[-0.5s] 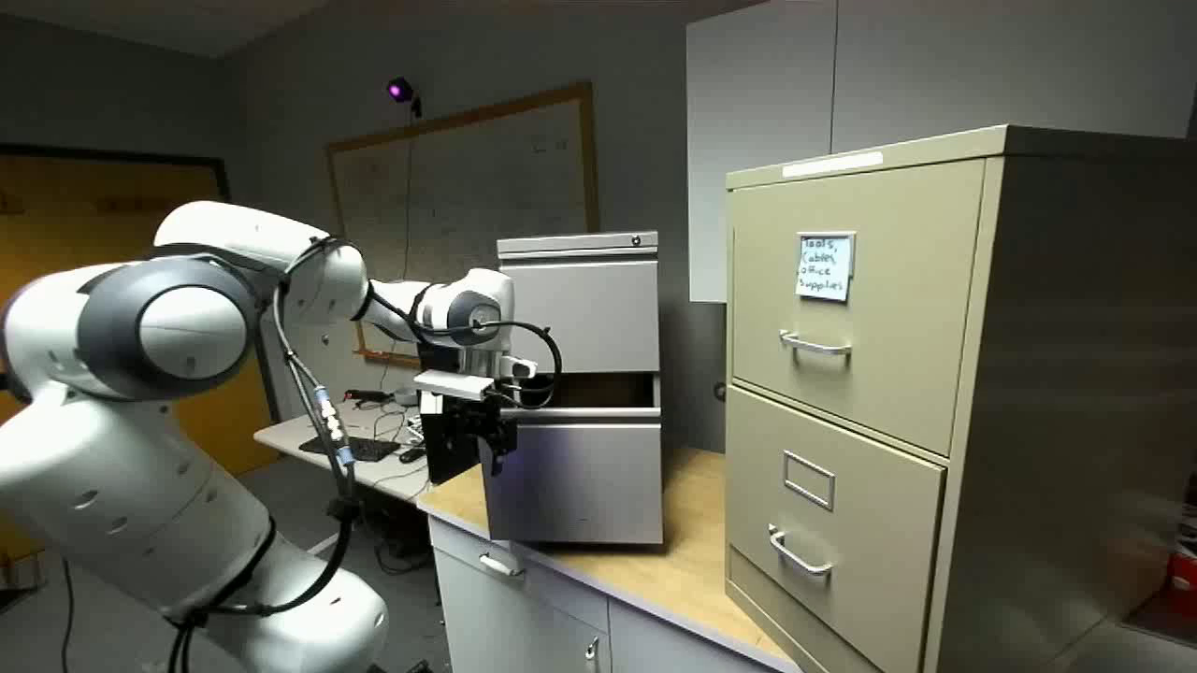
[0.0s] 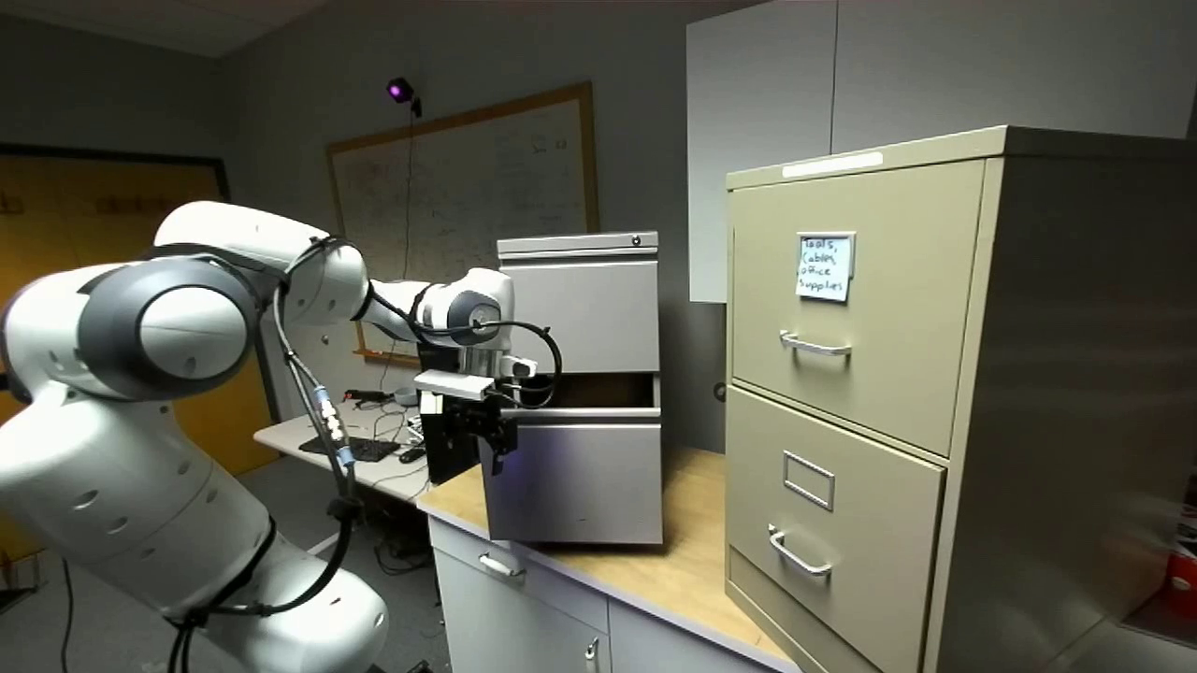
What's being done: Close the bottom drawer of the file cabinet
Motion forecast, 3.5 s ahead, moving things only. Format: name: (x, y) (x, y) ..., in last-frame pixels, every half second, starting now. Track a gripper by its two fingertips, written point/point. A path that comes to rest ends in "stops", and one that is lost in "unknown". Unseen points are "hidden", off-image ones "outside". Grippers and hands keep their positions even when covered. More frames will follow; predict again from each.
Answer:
gray metal drawer: (572, 467) (572, 467) (572, 467) (573, 466) (575, 459) (579, 451) (583, 442) (585, 437)
robot gripper: (496, 475)/(499, 467) (522, 468)/(527, 461) (549, 462)/(555, 454) (571, 453)/(578, 446) (573, 437)/(579, 430) (579, 422)/(585, 417) (588, 408)/(594, 403) (593, 400)/(598, 396)

